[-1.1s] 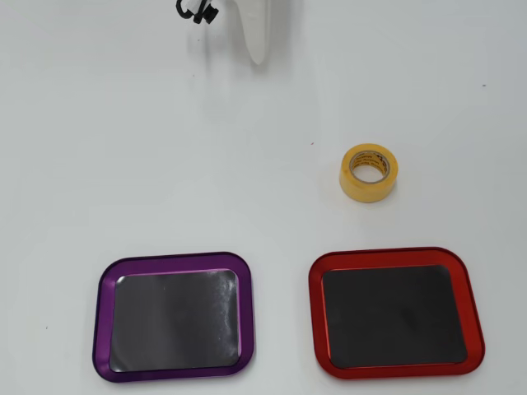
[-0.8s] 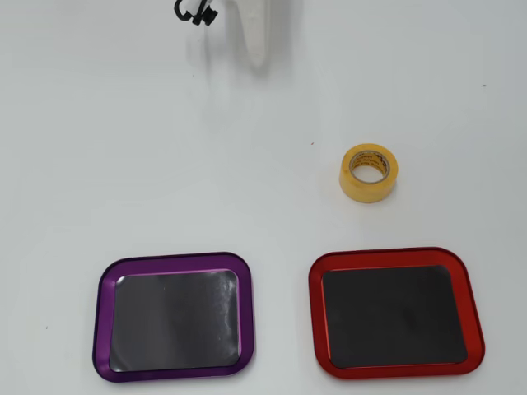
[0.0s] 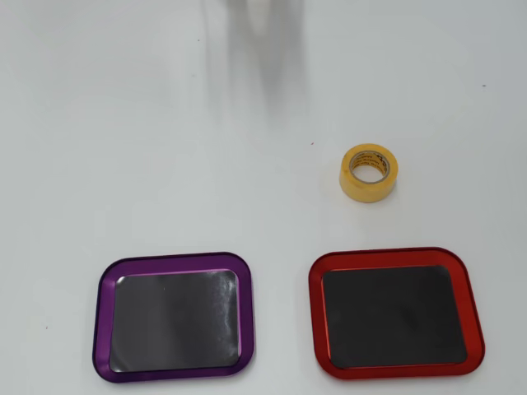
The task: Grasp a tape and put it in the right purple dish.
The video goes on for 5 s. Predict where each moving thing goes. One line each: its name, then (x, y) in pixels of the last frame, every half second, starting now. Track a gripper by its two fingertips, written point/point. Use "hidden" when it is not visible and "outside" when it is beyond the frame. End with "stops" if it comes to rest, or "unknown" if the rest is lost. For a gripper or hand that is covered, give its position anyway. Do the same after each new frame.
yellow tape roll: (368, 173) (368, 173) (368, 173) (368, 173) (368, 171) (359, 158) (310, 115) (226, 159) (126, 264) (135, 275) (143, 299)
gripper: (255, 41)/(255, 41) (310, 56)/(324, 67) (330, 97)/(348, 111) (342, 133)/(361, 149) (345, 149)/(363, 167) (349, 155)/(350, 156) (326, 74)/(326, 74) (212, 158)/(212, 158) (126, 263)/(126, 263) (127, 276)/(127, 277) (143, 266)/(143, 268)

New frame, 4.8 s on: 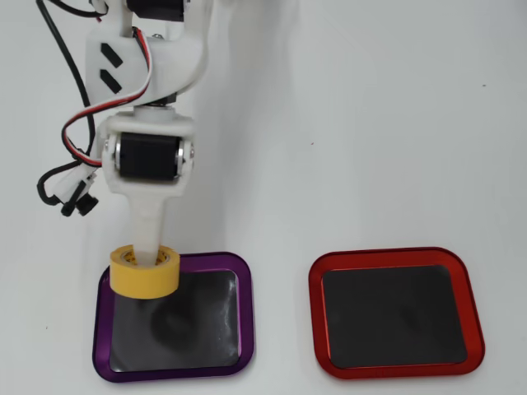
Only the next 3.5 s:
yellow tape roll: (144, 272) (142, 341) stops
gripper: (134, 273)/(134, 273) (144, 266)/(143, 272) (182, 110)/(179, 115) (223, 2)/outside (240, 67)/(236, 72) (244, 65)/(244, 65) stops

